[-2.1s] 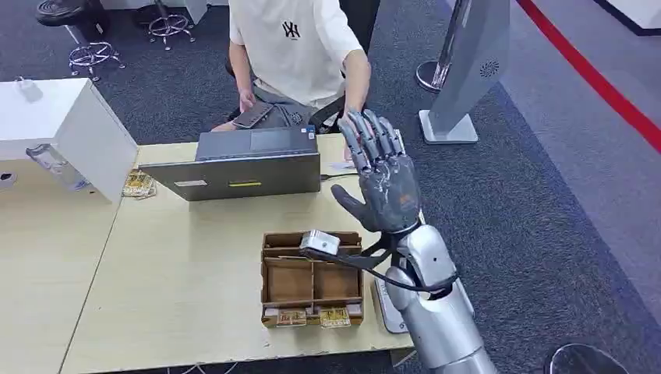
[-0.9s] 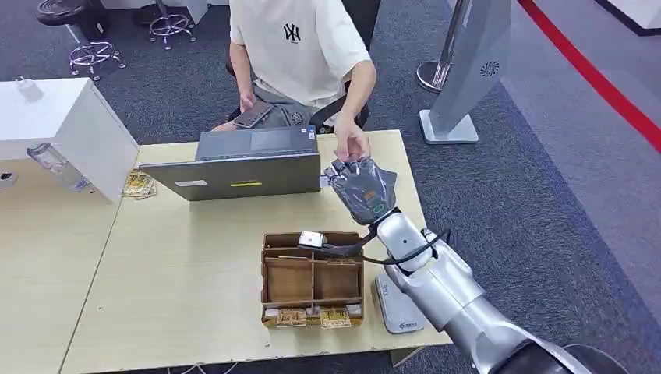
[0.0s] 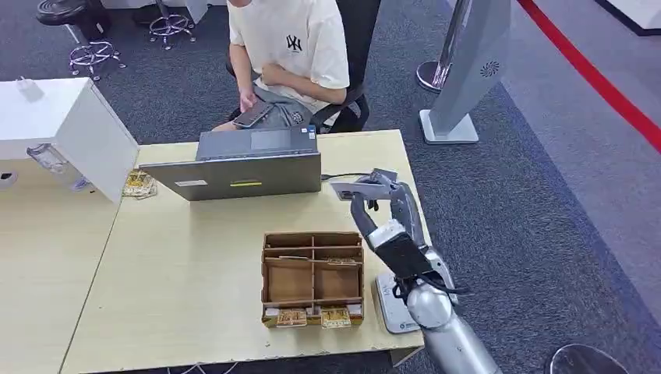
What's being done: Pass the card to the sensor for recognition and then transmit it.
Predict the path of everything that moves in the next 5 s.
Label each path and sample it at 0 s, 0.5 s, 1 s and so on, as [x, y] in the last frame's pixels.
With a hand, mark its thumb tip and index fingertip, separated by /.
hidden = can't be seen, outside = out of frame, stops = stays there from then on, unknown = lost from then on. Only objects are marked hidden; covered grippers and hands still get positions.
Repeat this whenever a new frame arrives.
white ID card: [359, 191] [379, 208] [393, 221] [418, 224] [440, 223] [429, 226] [407, 236] [409, 250] [419, 267] [423, 281] [418, 283]
robot hand: [357, 196]/[360, 182] [374, 214]/[377, 200] [389, 226]/[393, 213] [415, 230]/[420, 215] [437, 230]/[444, 212] [428, 234]/[434, 215] [409, 243]/[408, 224] [413, 256]/[408, 236] [423, 273]/[415, 252] [427, 286]/[418, 266] [422, 289]/[412, 268]

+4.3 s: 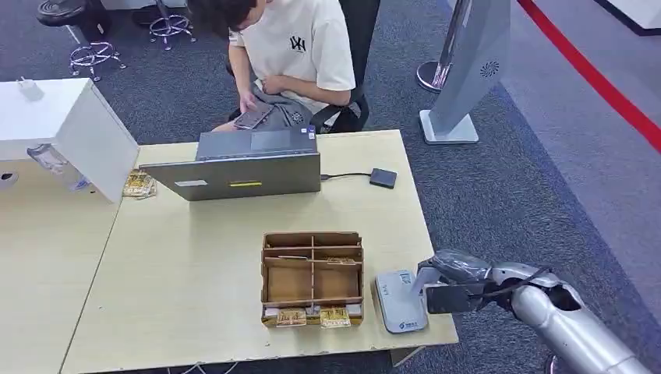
white ID card: [426, 280] [420, 282] [414, 285] [412, 288] [411, 292] [411, 293] [409, 294] [407, 296] [403, 297] [398, 295] [399, 292]
dark smartphone: [254, 116] [249, 113] [244, 110] [241, 109] [244, 110] [249, 113] stops
robot hand: [430, 285]/[420, 266] [424, 288]/[414, 267] [418, 291]/[408, 269] [415, 295]/[406, 271] [412, 299]/[405, 275] [412, 299]/[404, 276] [411, 299]/[402, 277] [409, 300]/[399, 280] [405, 301]/[396, 279] [401, 298]/[391, 278] [402, 295]/[392, 275]
human hand on the left: [255, 108]/[245, 114] [247, 106]/[239, 111] [239, 104]/[234, 108] [239, 101]/[232, 106] [241, 104]/[234, 108] [249, 105]/[239, 110] [249, 107]/[241, 112] [259, 107]/[246, 115] [254, 108]/[244, 114] [250, 104]/[239, 109] [248, 108]/[241, 112]

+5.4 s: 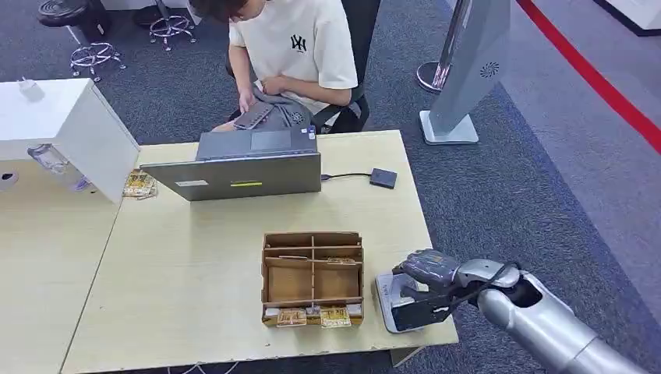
white ID card: [401, 288] [387, 278] [378, 242] [365, 213] [351, 184] [299, 135] [291, 117] [298, 113] [302, 110] [300, 104] [279, 85]
robot hand: [404, 291]/[395, 271] [389, 279]/[383, 260] [381, 246]/[379, 237] [367, 221]/[364, 207] [352, 195]/[349, 178] [305, 144]/[296, 126] [295, 124]/[288, 106] [304, 121]/[297, 104] [306, 119]/[299, 102] [301, 122]/[295, 98] [281, 146]/[282, 83]
human hand on the left: [251, 108]/[244, 114] [251, 107]/[243, 113] [255, 106]/[245, 114] [253, 106]/[244, 113] [251, 105]/[243, 112] [252, 108]/[244, 115] [252, 108]/[244, 115] [254, 106]/[244, 113] [255, 104]/[244, 112] [251, 103]/[243, 111] [236, 103]/[240, 111]
human hand on the right: [264, 80]/[262, 88] [264, 80]/[262, 88] [265, 79]/[262, 87] [265, 77]/[262, 86] [264, 76]/[261, 85] [254, 107]/[249, 123] [253, 106]/[249, 121] [295, 92]/[295, 104] [312, 87]/[311, 98] [309, 86]/[304, 97] [290, 71]/[283, 80]

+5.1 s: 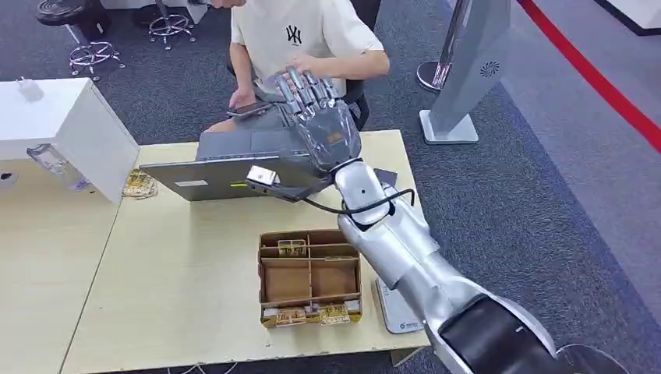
white ID card: [275, 82] [266, 72] [261, 69] stops
robot hand: [277, 151]/[280, 80] [310, 179]/[303, 109] [328, 231]/[294, 172] [316, 293]/[256, 239] [303, 308]/[253, 263] [287, 295]/[270, 260] [292, 285]/[288, 259] [310, 279]/[306, 258] [327, 272]/[324, 257] [335, 270]/[333, 255] [335, 270]/[334, 253]
human hand on the right: [286, 68]/[279, 76] [272, 63]/[266, 71] [266, 64]/[258, 73] stops

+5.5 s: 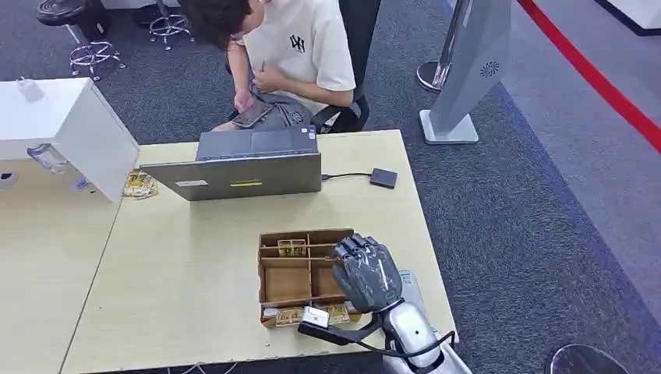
white ID card: [257, 71] [258, 82] [279, 96] stops
yellow printed card: [339, 258] [339, 258] [340, 255] [326, 239] [321, 197] [317, 154] [319, 129] [326, 120] [327, 116] [315, 111] [344, 139]
robot hand: [336, 270]/[336, 251] [341, 269]/[342, 245] [345, 262]/[344, 247] [341, 243]/[342, 230] [329, 202]/[330, 186] [317, 161]/[318, 143] [317, 137]/[317, 119] [328, 129]/[326, 112] [331, 129]/[325, 108] [323, 149]/[324, 101] [312, 181]/[316, 122]
human hand on the right: [263, 66]/[254, 74] [262, 75]/[255, 82] [277, 92]/[276, 103] [277, 102]/[273, 117] [279, 109]/[275, 124] [280, 116]/[278, 131] [291, 110]/[290, 125] [311, 93]/[311, 109] [330, 100]/[326, 111] [314, 104]/[312, 114] [347, 135]/[349, 147]

